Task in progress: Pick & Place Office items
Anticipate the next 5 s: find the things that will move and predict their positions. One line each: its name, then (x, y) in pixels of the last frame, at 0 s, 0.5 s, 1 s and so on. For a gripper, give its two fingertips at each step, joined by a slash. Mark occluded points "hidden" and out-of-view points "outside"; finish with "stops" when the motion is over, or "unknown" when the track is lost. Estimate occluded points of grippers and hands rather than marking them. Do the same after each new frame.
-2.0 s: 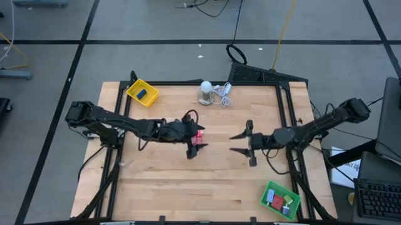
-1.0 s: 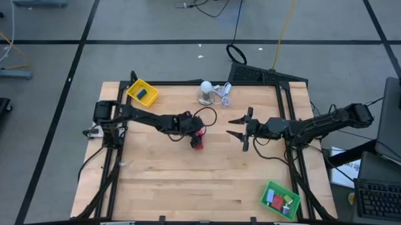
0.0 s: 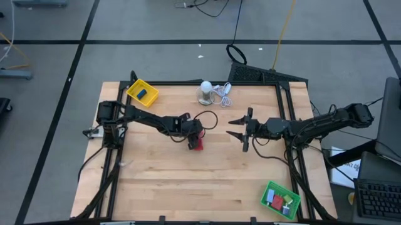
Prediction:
pink plug adapter: (199, 133) (201, 137) (205, 150) (205, 158) (204, 158) (204, 159) (207, 161) (233, 177) (253, 183) (270, 187) (275, 188)
robot's left gripper: (197, 128)/(198, 134) (200, 130)/(202, 136) (206, 154)/(206, 159) (206, 158)/(206, 163) (203, 160)/(204, 164) (203, 158)/(204, 162) (206, 151)/(206, 160) (207, 136)/(206, 149) (206, 122)/(208, 133) stops
robot's right gripper: (226, 131)/(228, 123) (229, 149)/(227, 141) (219, 155)/(219, 145) (206, 165)/(205, 149) (206, 167)/(205, 153) (206, 164)/(205, 157) (207, 165)/(206, 159) (234, 177)/(231, 169) (265, 196)/(263, 191) (274, 189)/(274, 184) (278, 192)/(278, 187)

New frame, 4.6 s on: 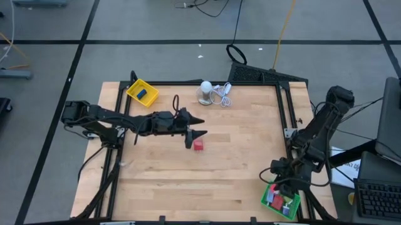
red box: (199, 144) (199, 144) (199, 144) (199, 144) (199, 144) (199, 144) (199, 144) (199, 144) hidden hidden (174, 151)
robot's left gripper: (205, 121)/(208, 131) (205, 122)/(207, 132) (205, 122)/(207, 132) (205, 122)/(207, 132) (204, 123)/(207, 132) (204, 135)/(206, 144) (195, 143)/(202, 150) (202, 147)/(208, 154) (181, 144)/(189, 150) (161, 134)/(169, 142) (171, 139)/(168, 149)
robot's right gripper: (275, 189)/(275, 184) (277, 192)/(278, 186) (273, 198)/(274, 186) (267, 207)/(265, 195) (244, 193)/(238, 179) (225, 170)/(222, 155) stops

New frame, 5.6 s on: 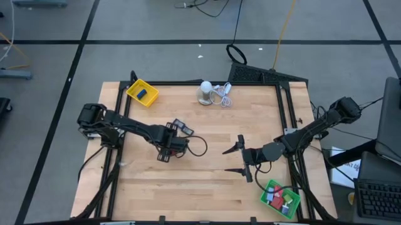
red box: (175, 151) hidden (177, 151) (179, 151) (198, 151) (207, 150) (209, 151) (210, 151) (222, 163) (235, 184) (258, 195)
robot's left gripper: (171, 138)/(169, 148) (170, 144)/(167, 154) (173, 144)/(172, 155) (175, 149)/(175, 154) (197, 149)/(198, 154) (206, 150)/(207, 155) (210, 151)/(211, 156) (210, 149)/(211, 158) (194, 142)/(193, 156) (177, 129)/(179, 141) (166, 121)/(167, 132)
robot's right gripper: (224, 169)/(222, 154) (225, 169)/(222, 154) (225, 169)/(222, 154) (225, 169)/(223, 154) (215, 159)/(215, 146) (210, 158)/(211, 145) (210, 156)/(210, 146) (210, 153)/(210, 148) (223, 164)/(221, 158) (234, 181)/(232, 176) (260, 196)/(259, 191)

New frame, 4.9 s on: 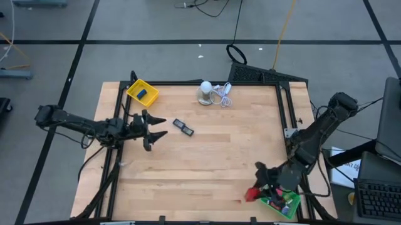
red box: (253, 194) (281, 197) (284, 199) (286, 200) (289, 201) stops
robot's left gripper: (167, 121)/(168, 132) (167, 121)/(168, 131) (166, 121)/(168, 131) (166, 121)/(168, 131) (167, 121)/(168, 131) (165, 118)/(167, 126) (167, 120)/(171, 126) (170, 122)/(176, 129) (178, 119)/(177, 130) (181, 121)/(180, 130) (181, 122)/(181, 127)
robot's right gripper: (254, 198)/(251, 193) (285, 202)/(286, 198) (286, 206)/(287, 202) (286, 207)/(288, 200) (257, 166)/(257, 154) (234, 137)/(238, 127) (226, 122)/(227, 115) (222, 122)/(224, 115) (222, 125)/(223, 118) stops

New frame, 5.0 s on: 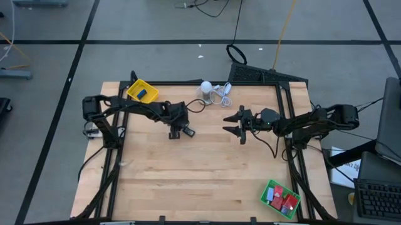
small black box with blue label: hidden hidden hidden (159, 98) hidden hidden hidden hidden (148, 99) stops
robot's left gripper: (181, 122)/(181, 127) (179, 112)/(180, 117) (173, 107)/(176, 112) (147, 94)/(152, 95) (142, 93)/(147, 94) (144, 94)/(149, 95) (143, 94)/(152, 96) (166, 93)/(173, 100) (186, 120)/(187, 132) (190, 129)/(191, 139) (191, 128)/(191, 138)

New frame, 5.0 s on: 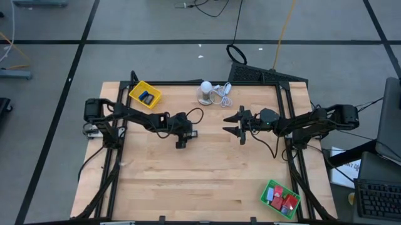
small black box: (192, 134) (191, 126) (177, 98) (154, 93) hidden hidden hidden (152, 100) stops
robot's left gripper: (191, 128)/(191, 138) (191, 126)/(192, 131) (176, 98)/(179, 103) (153, 93)/(158, 96) (144, 95)/(149, 97) (145, 95)/(152, 97) (157, 103)/(162, 108) (159, 119)/(160, 128) (152, 122)/(152, 134) (156, 125)/(156, 137) (157, 126)/(156, 139)
robot's right gripper: (222, 127)/(223, 120) (222, 127)/(223, 120) (222, 127)/(223, 120) (222, 127)/(223, 120) (222, 127)/(223, 120) (222, 127)/(223, 120) (222, 127)/(223, 121) (225, 121)/(225, 114) (241, 122)/(241, 115) (245, 130)/(243, 123) (251, 126)/(250, 119)

